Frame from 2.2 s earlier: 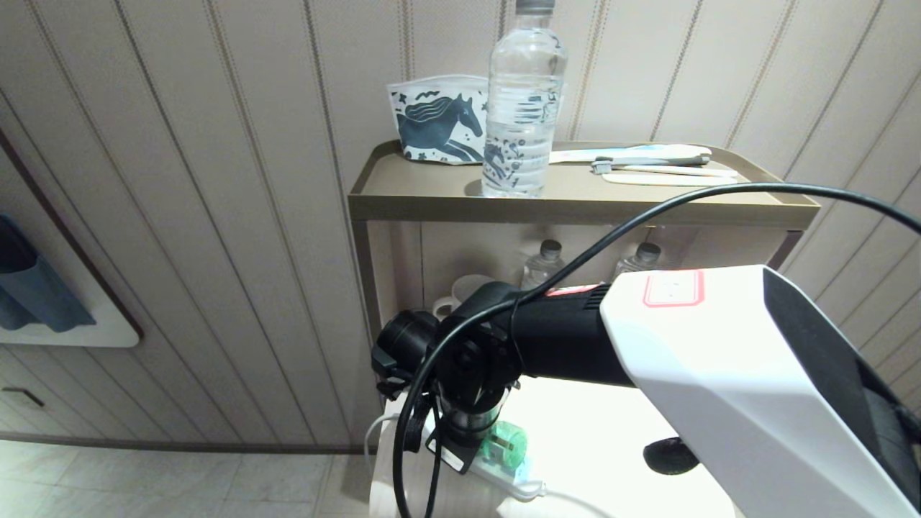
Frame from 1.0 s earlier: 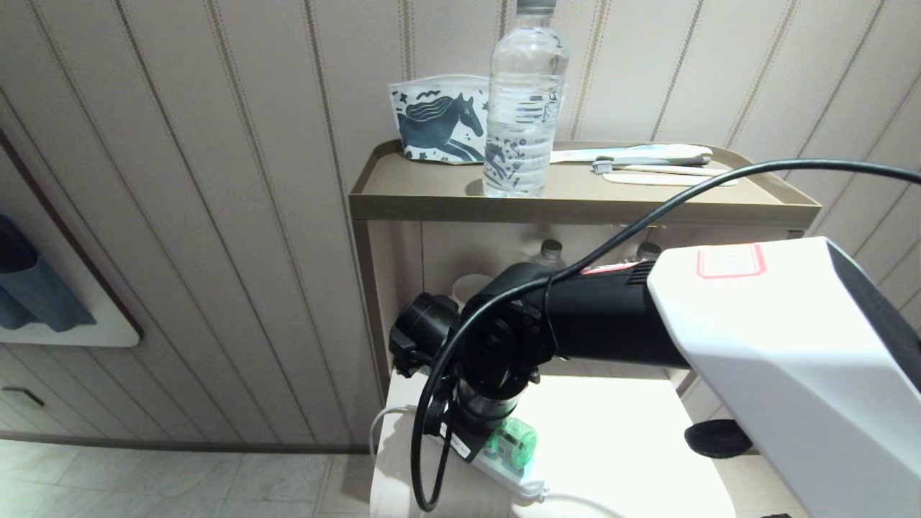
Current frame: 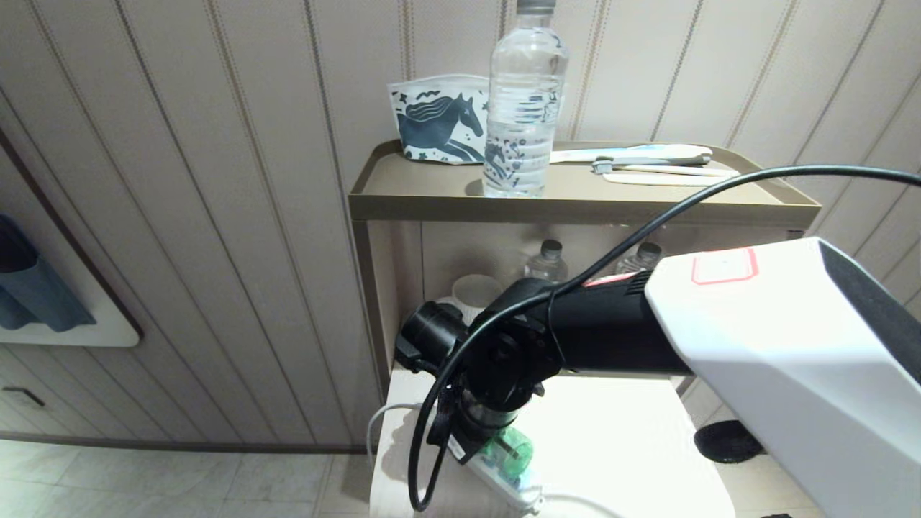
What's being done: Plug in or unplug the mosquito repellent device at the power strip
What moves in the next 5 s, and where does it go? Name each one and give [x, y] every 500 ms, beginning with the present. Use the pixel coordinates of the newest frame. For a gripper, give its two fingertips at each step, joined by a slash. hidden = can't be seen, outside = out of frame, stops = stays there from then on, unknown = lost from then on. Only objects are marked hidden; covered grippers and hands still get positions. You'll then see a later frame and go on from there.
green mosquito repellent device: [499, 445] [504, 451] [510, 457] [518, 463] [527, 469] [507, 462] [505, 460] [504, 459] [505, 459] [506, 457] [509, 451]
white power strip: [484, 455] [487, 459] [491, 463] [495, 464] [499, 466] [486, 459] [486, 459] [487, 458] [489, 458] [490, 456] [491, 450]
robot's right gripper: [464, 450]/[494, 421] [471, 454]/[503, 427] [466, 456]/[500, 432] [476, 449]/[512, 426] [486, 455]/[523, 434] [466, 444]/[503, 427] [470, 442]/[506, 425] [471, 437]/[508, 423] [480, 448]/[517, 434] [483, 453]/[521, 441] [491, 449]/[528, 440]

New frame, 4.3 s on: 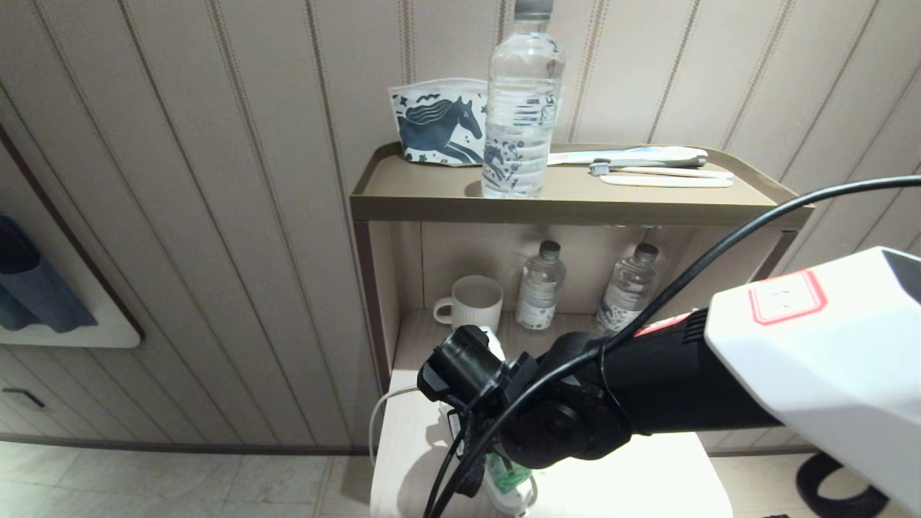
green mosquito repellent device: [505, 459] [508, 453] [511, 447] [513, 445] [515, 446] [522, 446] [530, 447] [538, 447] [537, 439] [536, 431] [535, 429]
white power strip: [489, 458] [490, 452] [492, 446] [494, 443] [496, 442] [500, 443] [506, 444] [511, 444] [506, 441] [501, 438] [499, 437]
robot's right gripper: [483, 453]/[521, 440] [485, 449]/[522, 438] [502, 453]/[538, 444] [505, 459]/[541, 447] [510, 464]/[545, 450] [511, 455]/[547, 443] [511, 455]/[547, 442] [500, 459]/[553, 441] [486, 445]/[549, 426] [489, 417]/[560, 398] [527, 398]/[572, 388]

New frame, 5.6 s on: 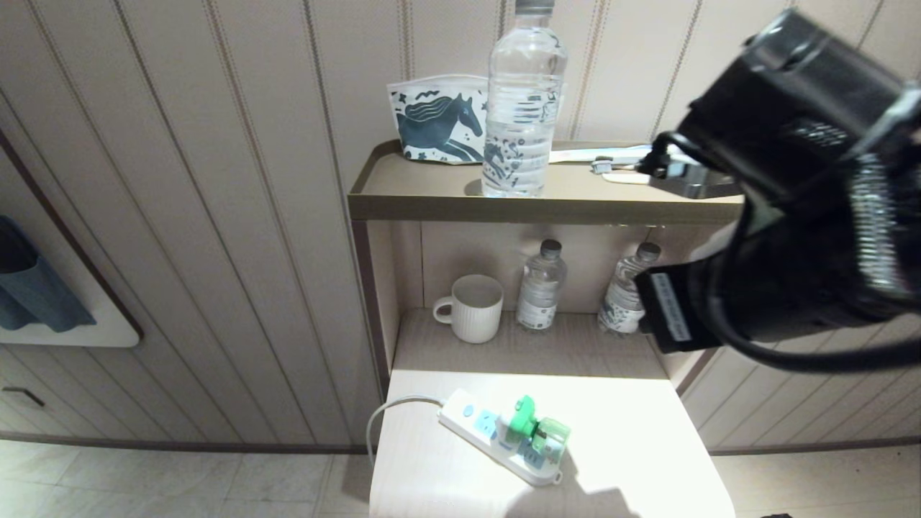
robot's right gripper: [648, 345]/[651, 345] [837, 388]/[842, 387] outside outside outside outside outside outside outside outside outside

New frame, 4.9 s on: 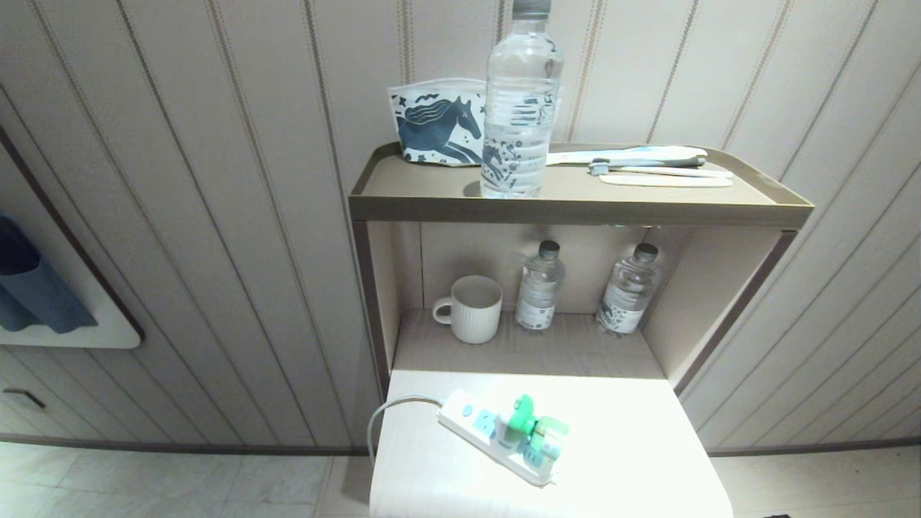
robot's right gripper: outside outside [692, 403]/[694, 399] [562, 436]/[595, 388] [501, 452]/[539, 390] [515, 433]/[543, 370] [501, 451]/[528, 387] [509, 453]/[530, 400] [514, 445]/[528, 412] [516, 450]/[529, 416] [507, 453]/[521, 417]

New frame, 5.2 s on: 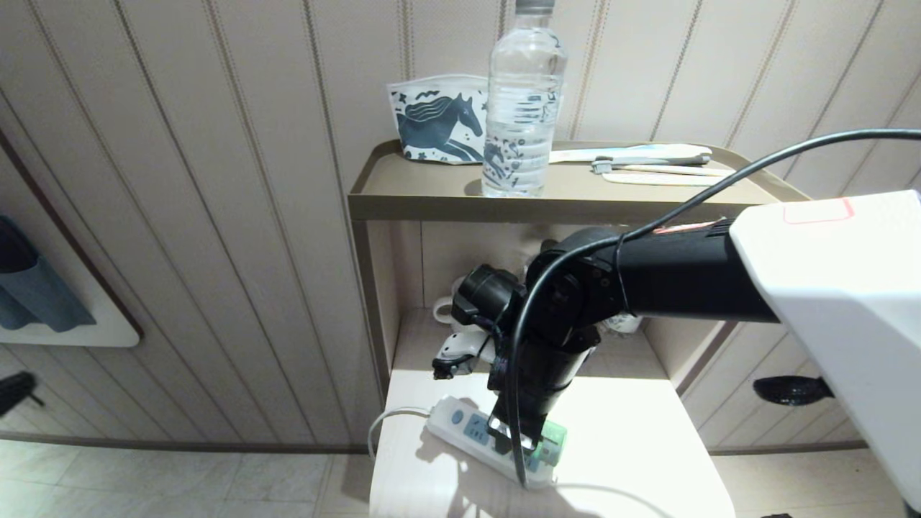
green mosquito repellent device: [531, 436] [518, 443] [511, 449] [509, 453] [501, 455] [493, 454] stops
white power strip: [491, 443] [478, 450] [469, 457] [464, 459] [457, 457] stops
robot's left gripper: [43, 384]/[45, 384] [303, 414]/[304, 414] [393, 387]/[394, 387] [419, 364]/[420, 364] [417, 381]/[418, 381] [422, 399]/[423, 399] [413, 429]/[414, 429] [413, 427]/[414, 428] [412, 421]/[413, 421] [416, 439]/[417, 440] [416, 451]/[418, 451]
robot's right gripper: [504, 457]/[518, 419] [487, 468]/[500, 429] [487, 474]/[501, 436] [479, 473]/[495, 437] [476, 469]/[493, 435] [467, 468]/[483, 434] [461, 462]/[477, 428] [460, 463]/[476, 429] [460, 470]/[476, 436] [464, 476]/[480, 442] [462, 468]/[478, 435]

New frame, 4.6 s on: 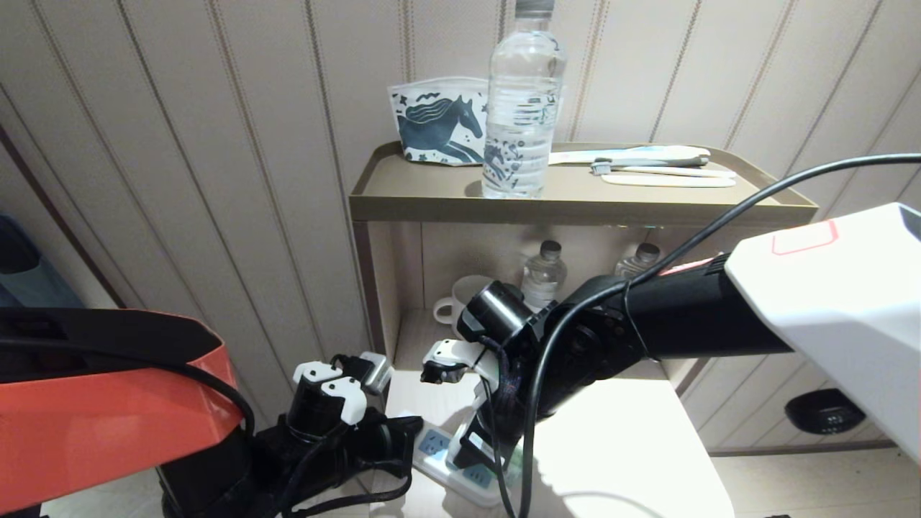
green mosquito repellent device: [492, 455] [492, 454] [491, 446] [494, 420] [508, 400] [549, 399] [591, 399] [624, 382] [647, 347] [667, 330] [657, 348]
robot's left gripper: [417, 442]/[418, 442] [415, 453]/[417, 453] [423, 475]/[425, 476] [428, 478]/[429, 479] [428, 468]/[430, 468] [421, 387]/[422, 387] [398, 349]/[399, 349] [267, 390]/[269, 390] [31, 443]/[34, 442] outside outside
robot's right gripper: [464, 476]/[480, 441] [462, 468]/[478, 434] [457, 453]/[473, 421] [455, 425]/[472, 394] [470, 409]/[488, 377] [516, 412]/[534, 380] [559, 409]/[578, 378] [586, 406]/[606, 376] [607, 347]/[642, 331] [634, 314]/[676, 310] [628, 326]/[669, 325]

